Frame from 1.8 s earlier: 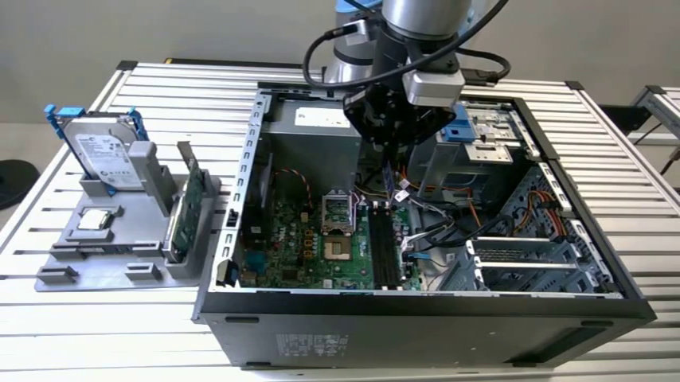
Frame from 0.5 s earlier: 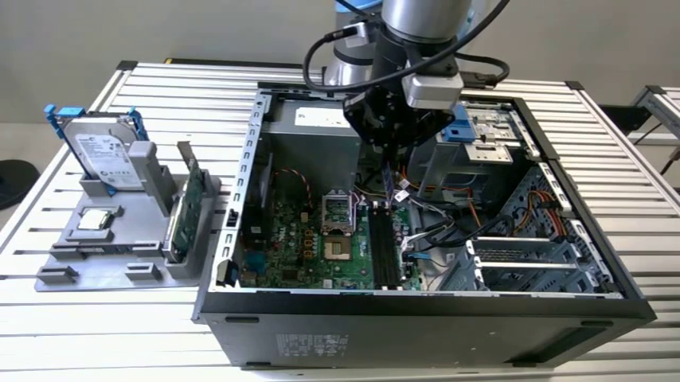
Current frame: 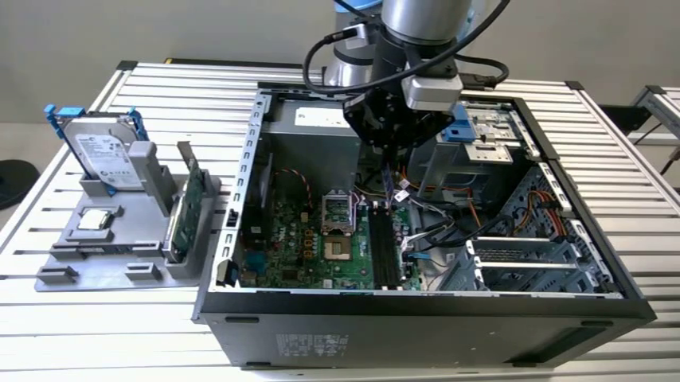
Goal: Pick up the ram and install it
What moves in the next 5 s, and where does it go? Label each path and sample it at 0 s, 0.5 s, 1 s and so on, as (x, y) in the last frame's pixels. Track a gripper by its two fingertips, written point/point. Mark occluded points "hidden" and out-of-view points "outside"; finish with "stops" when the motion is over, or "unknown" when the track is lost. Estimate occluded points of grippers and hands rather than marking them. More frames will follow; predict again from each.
blue RAM stick: (386, 176) (386, 177) (386, 178) (386, 179) (386, 180) (386, 181) (386, 181) (386, 183) (386, 185) (388, 190) (390, 194)
gripper: (385, 164)/(385, 164) (385, 165)/(385, 165) (384, 166)/(384, 166) (384, 167)/(384, 167) (384, 168)/(384, 168) (384, 168)/(384, 168) (384, 169)/(384, 169) (384, 169)/(384, 169) (386, 173)/(386, 173) (388, 177)/(388, 177) (389, 180)/(389, 180)

